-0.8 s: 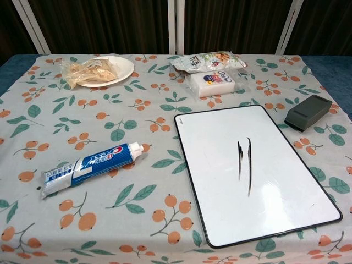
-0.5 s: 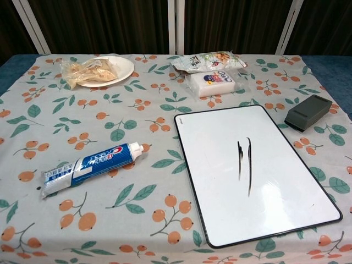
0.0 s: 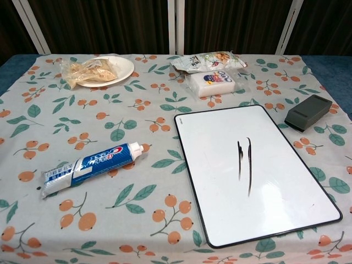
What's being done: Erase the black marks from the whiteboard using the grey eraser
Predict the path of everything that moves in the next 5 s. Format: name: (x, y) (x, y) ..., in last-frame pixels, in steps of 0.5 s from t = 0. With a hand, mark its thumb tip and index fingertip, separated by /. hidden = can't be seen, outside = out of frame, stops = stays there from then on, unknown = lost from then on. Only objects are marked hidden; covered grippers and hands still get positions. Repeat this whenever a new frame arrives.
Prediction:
grey eraser: (309, 113) (309, 113) (309, 113) (309, 113) (309, 113) (310, 115) (309, 116) (312, 113) (284, 123) (271, 185) (256, 179)
right hand: outside outside (317, 121)/(283, 89) (311, 124)/(282, 101) (311, 124)/(290, 110) (312, 126)/(292, 111) (310, 127)/(291, 112) (312, 124)/(292, 108) (288, 137)/(261, 120) (281, 201)/(247, 182) (264, 193)/(234, 175)

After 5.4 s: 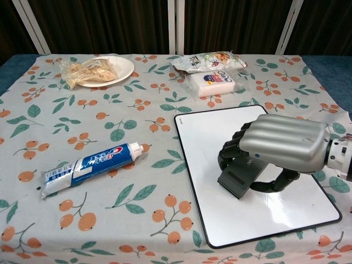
grey eraser: (244, 173) (232, 147) (246, 136) (261, 158) (256, 166) (237, 133) (242, 128) (262, 150) (283, 155) (329, 109) (338, 111)
right hand: (251, 186)/(224, 169) (236, 160)/(213, 144) (248, 149)/(227, 133) (266, 171)/(240, 155) (261, 179)/(234, 163) (240, 145)/(218, 129) (243, 140)/(223, 123) (262, 163)/(239, 146) (285, 170)/(259, 153) (328, 122)/(309, 106) (339, 122)/(320, 98)

